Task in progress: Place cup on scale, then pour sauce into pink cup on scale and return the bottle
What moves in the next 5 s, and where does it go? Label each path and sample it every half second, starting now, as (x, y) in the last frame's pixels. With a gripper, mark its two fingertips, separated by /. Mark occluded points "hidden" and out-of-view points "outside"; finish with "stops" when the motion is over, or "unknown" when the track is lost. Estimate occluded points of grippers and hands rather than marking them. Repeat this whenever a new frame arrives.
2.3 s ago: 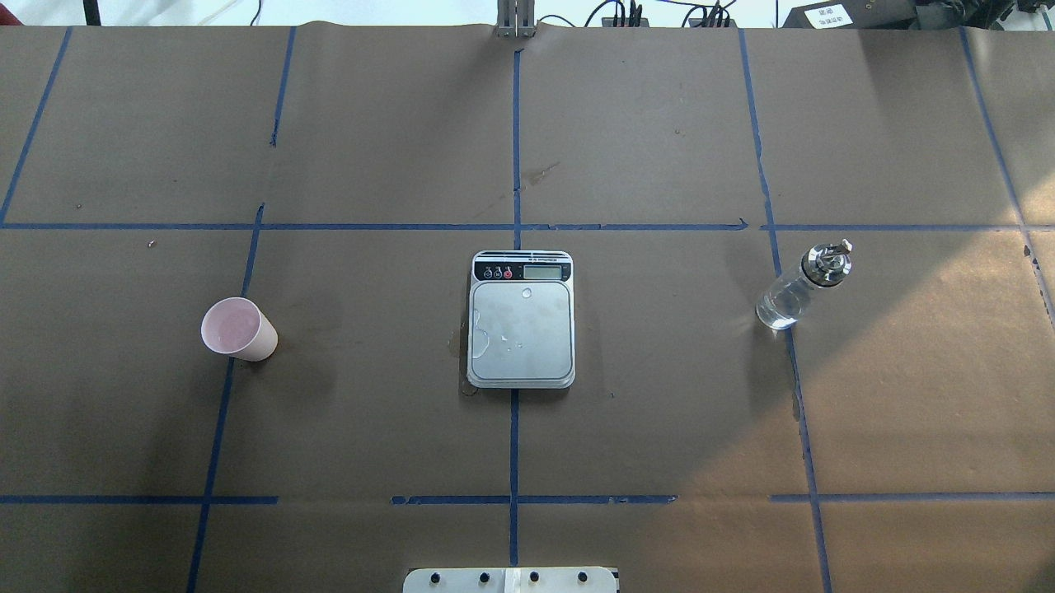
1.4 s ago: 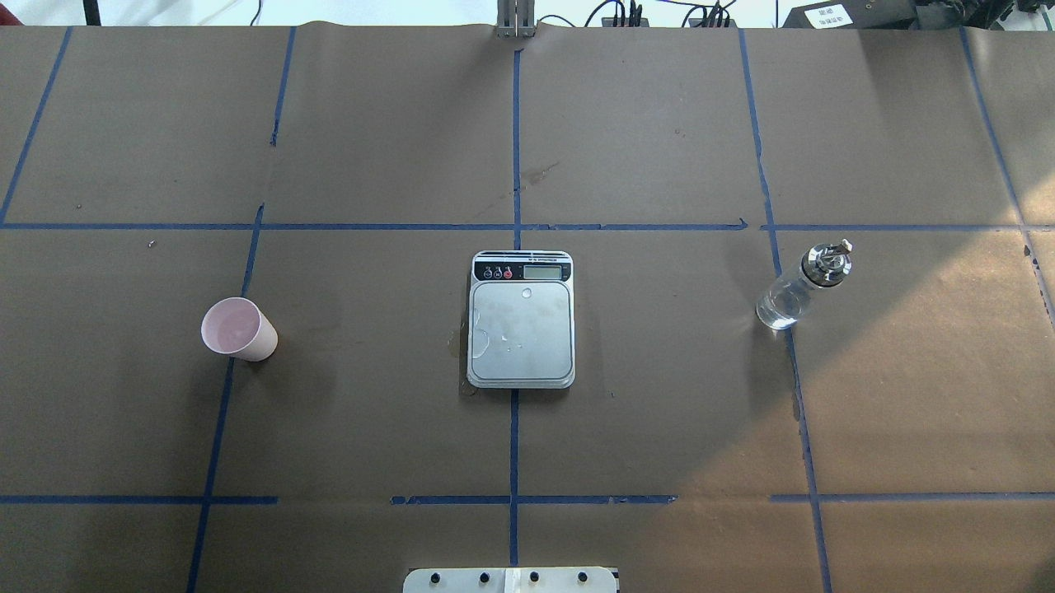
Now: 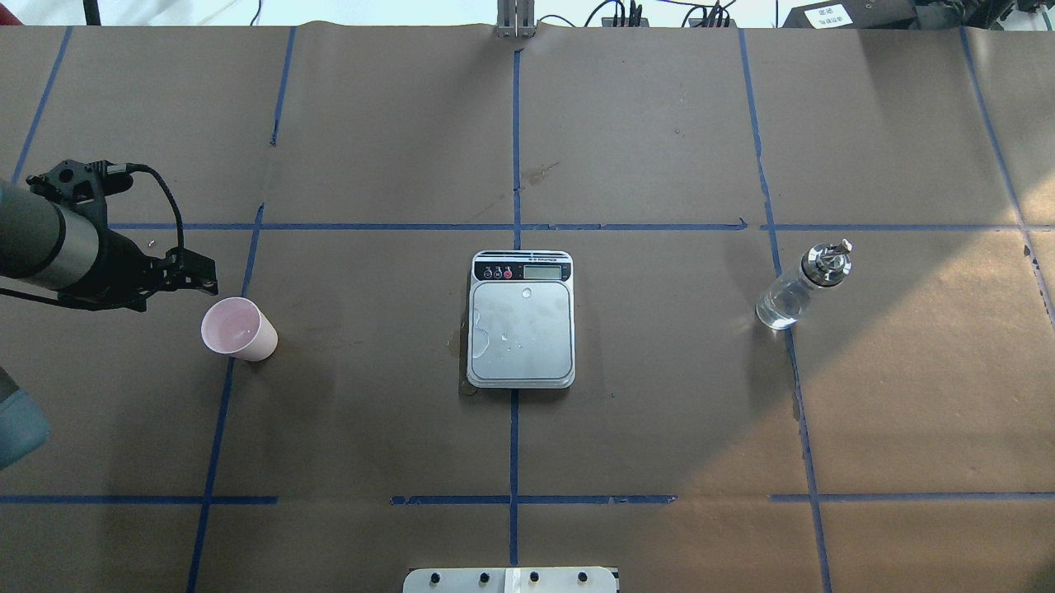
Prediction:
pink cup: (239, 329) (239, 329) (239, 329) (239, 329) (238, 313) (271, 282) (378, 271) (471, 292) (509, 314) (520, 316) (526, 315)
robot's left gripper: (147, 301)/(214, 288) (166, 317)/(229, 305) (179, 334)/(241, 324) (196, 346)/(240, 339) (213, 335)/(215, 335) (248, 285)/(251, 285) (376, 274)/(379, 273) (458, 312)/(460, 311) (485, 329)/(487, 328) (498, 327)/(500, 326) (502, 325)/(504, 324)

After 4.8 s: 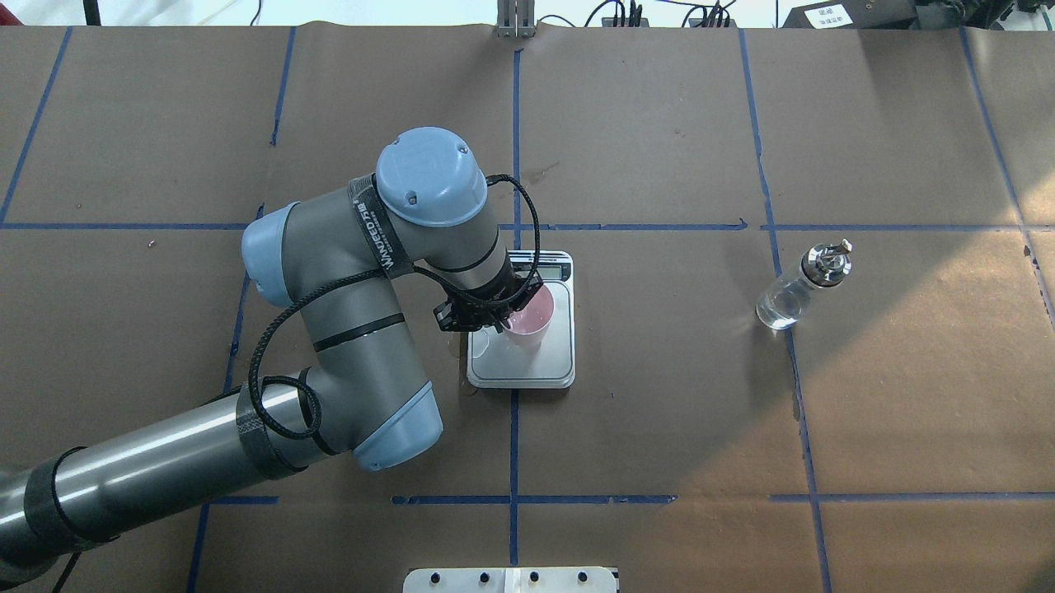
robot's left gripper: (501, 326)/(503, 325) (502, 321)/(504, 320) (489, 320)/(517, 308) (466, 310)/(532, 281) (376, 228)/(451, 199) (219, 152)/(300, 132) (54, 109)/(142, 110) outside/(56, 113) outside/(43, 123) stops
robot's right gripper: outside outside outside outside outside (1008, 231)/outside (862, 266)/(938, 289) (801, 291)/(877, 303) (784, 294)/(856, 299) (771, 286)/(840, 290) (766, 284)/(834, 287)

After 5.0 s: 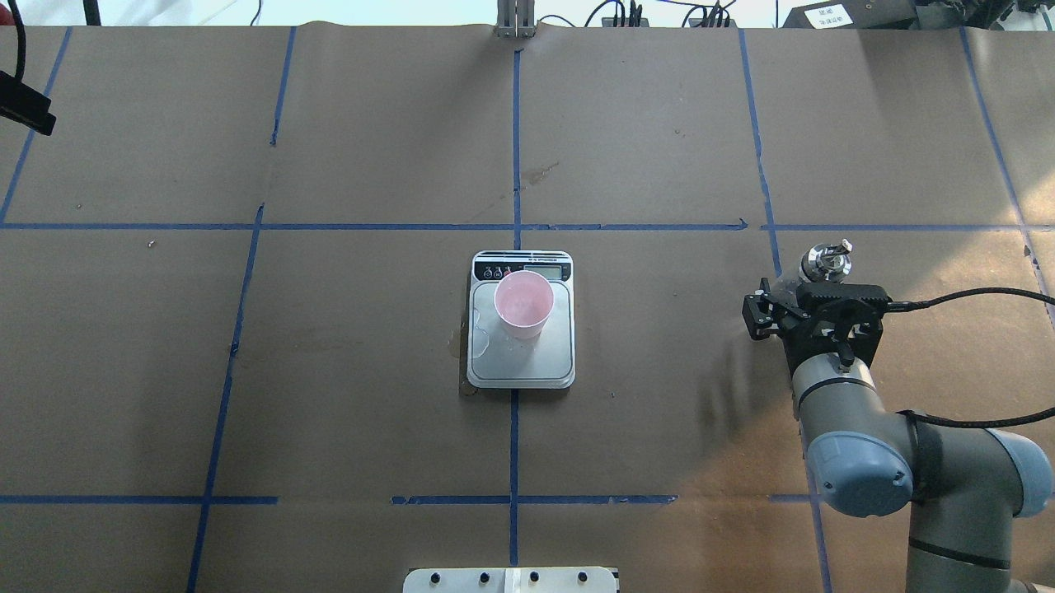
clear glass bottle with metal spout: (801, 287) (807, 287) (793, 273) (756, 252) (712, 238) (701, 236) (695, 232) (676, 228) (668, 228) stops
robot's left gripper: outside/(46, 125) outside/(47, 124) outside/(48, 125) outside/(39, 132) outside outside outside stops
robot's right gripper: (766, 284)/(834, 286) (775, 282)/(843, 285) (774, 269)/(822, 271) (742, 253)/(792, 245) (681, 241)/(729, 216) (683, 245)/(710, 212) (673, 240)/(677, 207) (673, 239)/(664, 206) (672, 227)/(652, 196) (668, 227)/(651, 196) (654, 245)/(655, 213)

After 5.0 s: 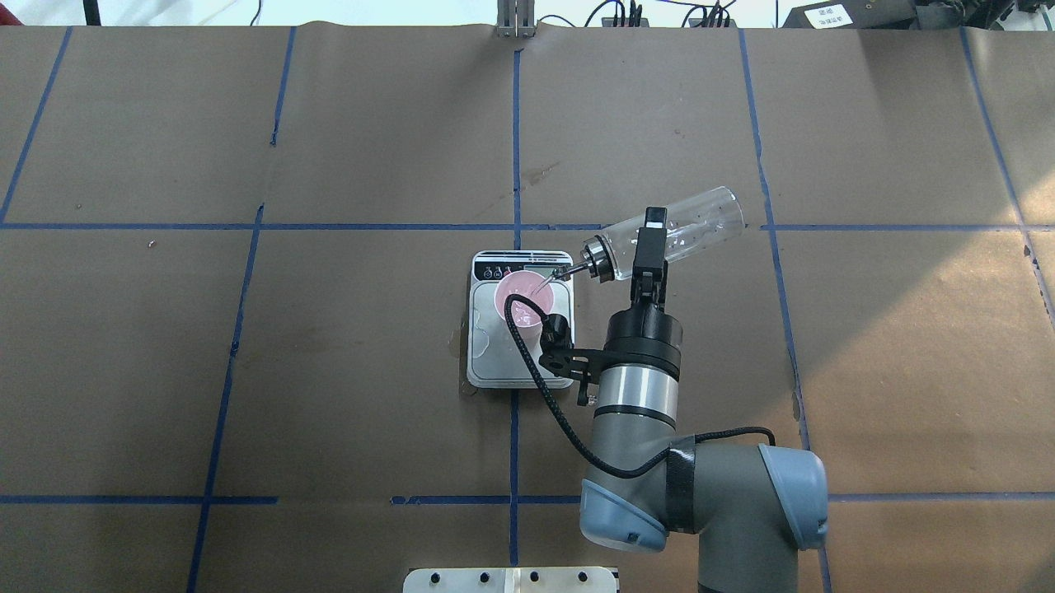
clear glass bottle with metal spout: (663, 234) (663, 234) (663, 235) (668, 228) (705, 184) (754, 220) (799, 238) (819, 248) (820, 257) (807, 269) (803, 282)
robot's right gripper: (655, 244)/(656, 212) (633, 258)/(647, 227) (623, 255)/(650, 221) (640, 242)/(686, 212) (685, 201)/(739, 185) (725, 221)/(774, 216) (773, 234)/(820, 231) (795, 244)/(842, 244) (791, 253)/(837, 253) (777, 267)/(823, 265) (766, 275)/(830, 272)

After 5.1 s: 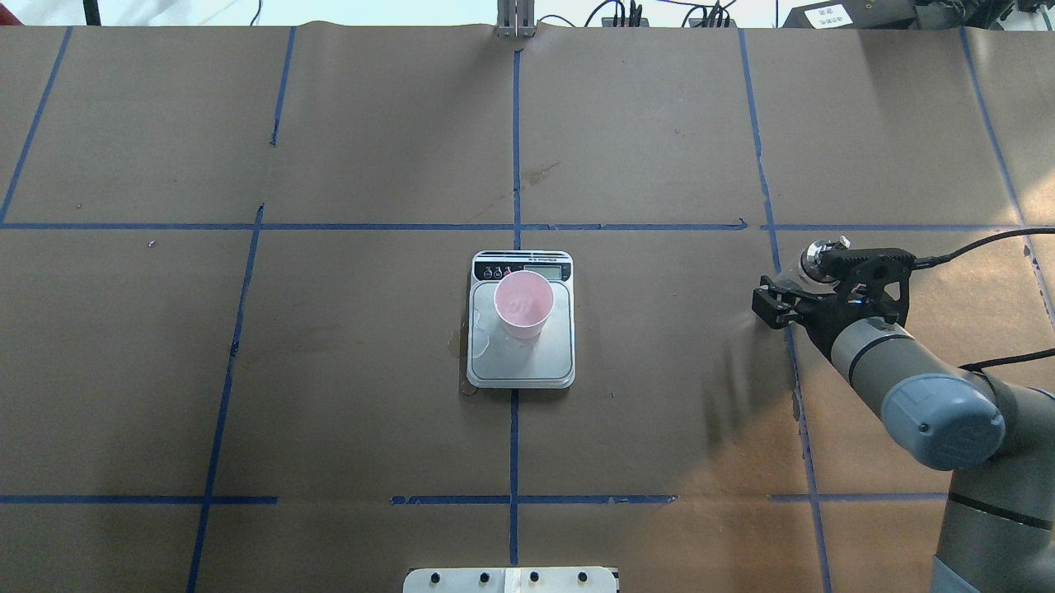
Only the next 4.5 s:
robot's right gripper: (766, 283)/(831, 280) (802, 341)/(868, 334) (869, 336)/(946, 323) (1035, 264)/outside outside outside outside outside outside outside

